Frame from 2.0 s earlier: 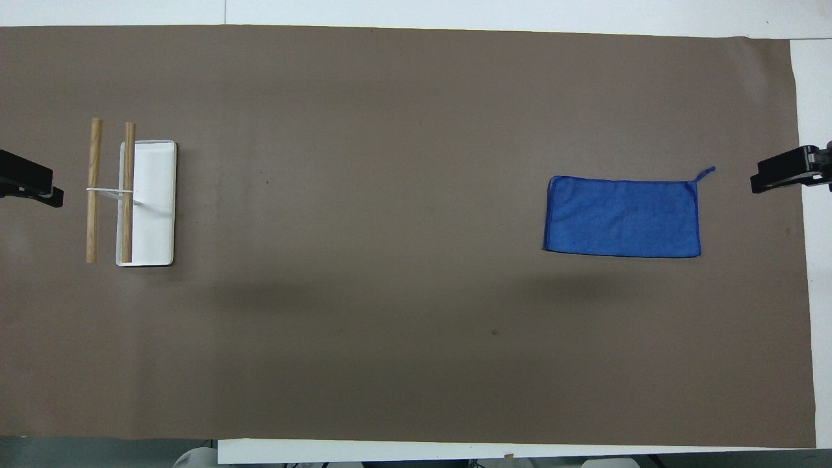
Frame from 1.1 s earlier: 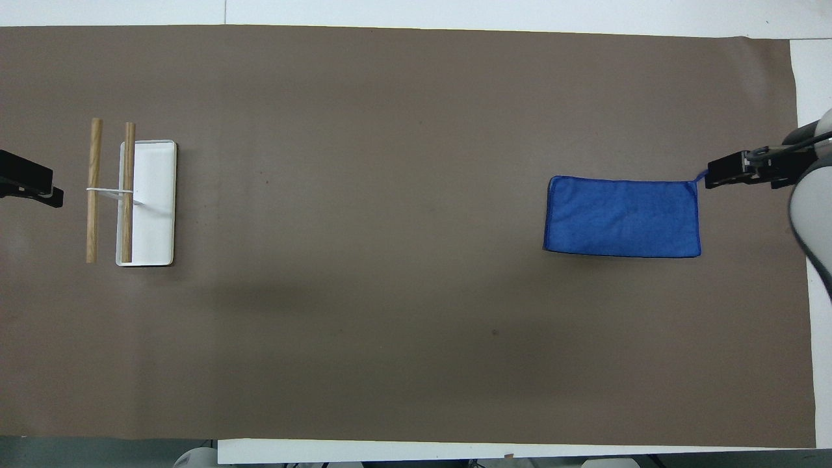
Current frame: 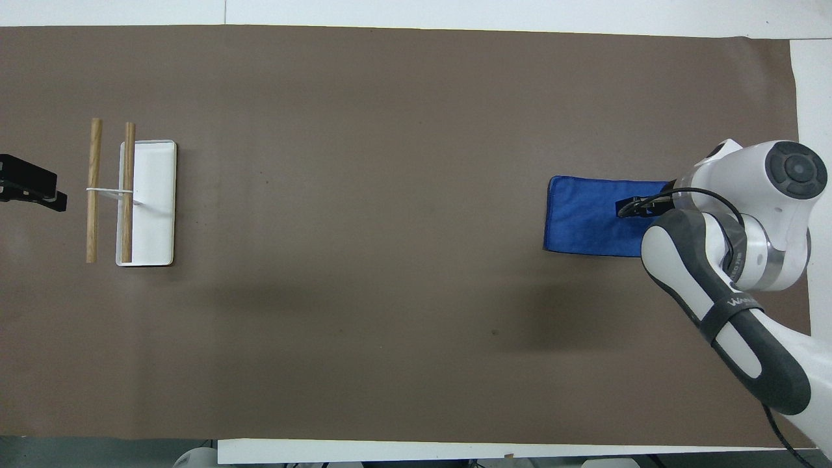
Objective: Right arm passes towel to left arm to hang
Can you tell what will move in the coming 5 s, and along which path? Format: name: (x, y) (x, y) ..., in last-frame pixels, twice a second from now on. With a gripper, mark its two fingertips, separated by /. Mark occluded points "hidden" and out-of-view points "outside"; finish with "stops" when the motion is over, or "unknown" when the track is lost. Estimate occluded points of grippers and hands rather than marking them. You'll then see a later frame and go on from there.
blue towel: (623, 217) (623, 217) (623, 217) (624, 215) (611, 217) (536, 229) (389, 235) (290, 228) (247, 226) stops
robot's left gripper: (59, 203)/outside (59, 206)/outside (59, 206)/outside (60, 206)/outside (62, 210)/outside (85, 183)/(24, 217) (133, 164)/(115, 227) (201, 177)/(194, 236) (215, 170)/(209, 226) (220, 184)/(217, 215) (219, 199)/(219, 200)
robot's right gripper: (665, 210)/(619, 212) (650, 210)/(606, 213) (647, 214)/(608, 217) (635, 214)/(622, 215) (635, 210)/(633, 210) (549, 208)/(547, 206) (403, 211)/(401, 208) (301, 198)/(300, 195) (277, 209)/(276, 205) stops

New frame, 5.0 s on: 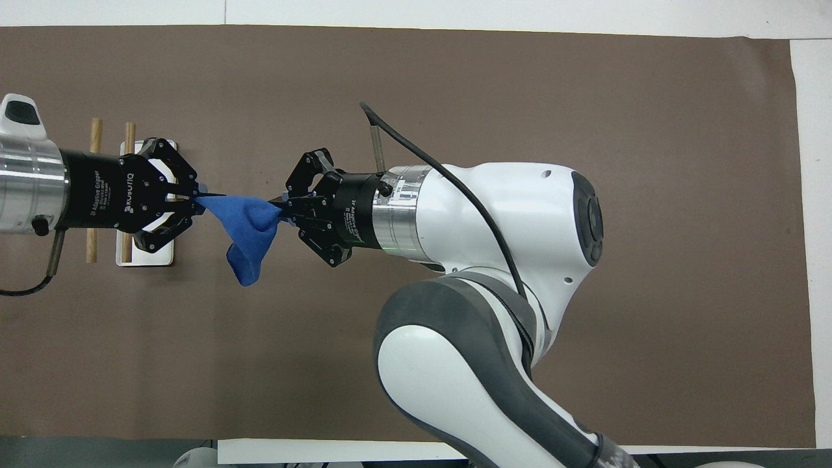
blue towel: (247, 227) (255, 227) (219, 175) (237, 181) (203, 178) (176, 173) (148, 175) (128, 176) (108, 170) (96, 172) (96, 179)
robot's left gripper: (219, 199)/(219, 200) (218, 195)/(218, 197) (208, 167)/(207, 168) (197, 141)/(197, 142) (174, 152)/(174, 154) (149, 153)/(149, 155) (103, 160)/(104, 162) (65, 149)/(65, 151) (30, 145)/(30, 146) outside (7, 178)/(7, 179)
robot's right gripper: (277, 209)/(276, 205) (280, 219)/(274, 195) (299, 238)/(274, 172) (383, 220)/(338, 183) (584, 193)/(531, 184) (737, 179)/(675, 174) (780, 185)/(714, 180) (777, 185)/(710, 180) (772, 187)/(705, 183) stops

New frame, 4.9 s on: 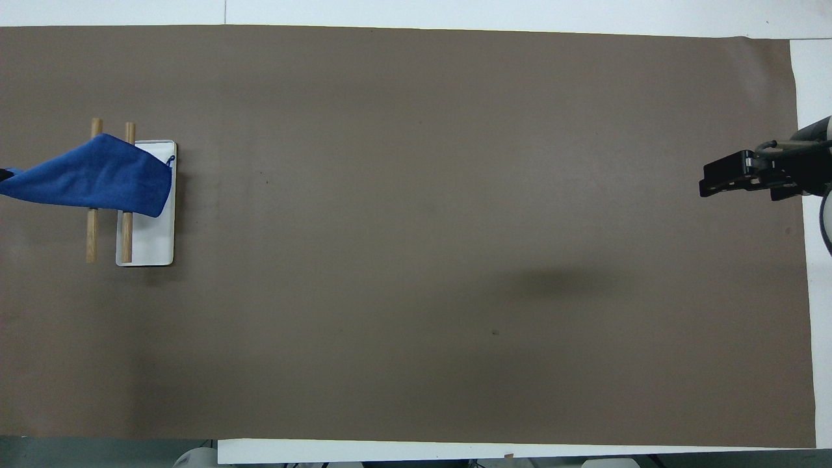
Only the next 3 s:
blue towel: (95, 178) (100, 182) (103, 184) (122, 183) stops
robot's left gripper: (3, 174)/(3, 175) (21, 191)/(21, 193) (9, 195)/(9, 199) outside outside outside (41, 196)/outside
robot's right gripper: (770, 193)/(704, 189) (770, 193)/(704, 189) (793, 188)/(726, 183) (810, 183)/(742, 180) stops

